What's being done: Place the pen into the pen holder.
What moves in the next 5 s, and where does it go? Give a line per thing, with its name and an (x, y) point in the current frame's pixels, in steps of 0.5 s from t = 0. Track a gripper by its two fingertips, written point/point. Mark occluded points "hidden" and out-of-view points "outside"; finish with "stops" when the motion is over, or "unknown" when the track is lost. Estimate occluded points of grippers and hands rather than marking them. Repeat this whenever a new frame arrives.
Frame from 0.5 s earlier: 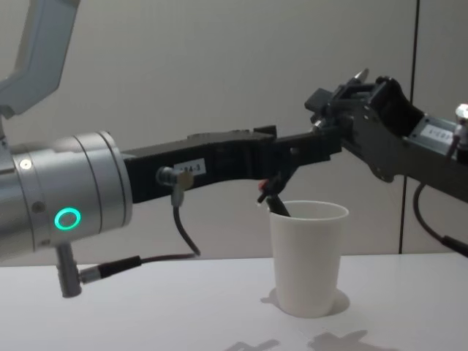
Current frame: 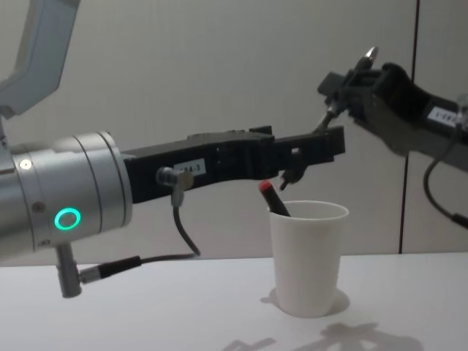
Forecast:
black pen with silver tip: (329, 119) (337, 118) (346, 117) (346, 123) (322, 158) (319, 222) (320, 250) stops
left gripper: (339, 140)/(263, 138) (339, 140)/(263, 138) (339, 140)/(263, 138) (339, 141)/(263, 138) (339, 141)/(263, 138) (339, 140)/(263, 138) (339, 140)/(263, 138) (339, 140)/(263, 138) (323, 149)/(248, 143) (295, 164)/(224, 151) (268, 178)/(199, 159)
right gripper: (325, 87)/(336, 82) (330, 90)/(340, 86) (335, 94)/(344, 91) (332, 103)/(340, 101) (310, 137)/(318, 134) (292, 155)/(322, 148) (289, 155)/(328, 148) (303, 140)/(349, 136) (326, 141)/(379, 139) (350, 156)/(408, 152) (375, 171)/(437, 165)

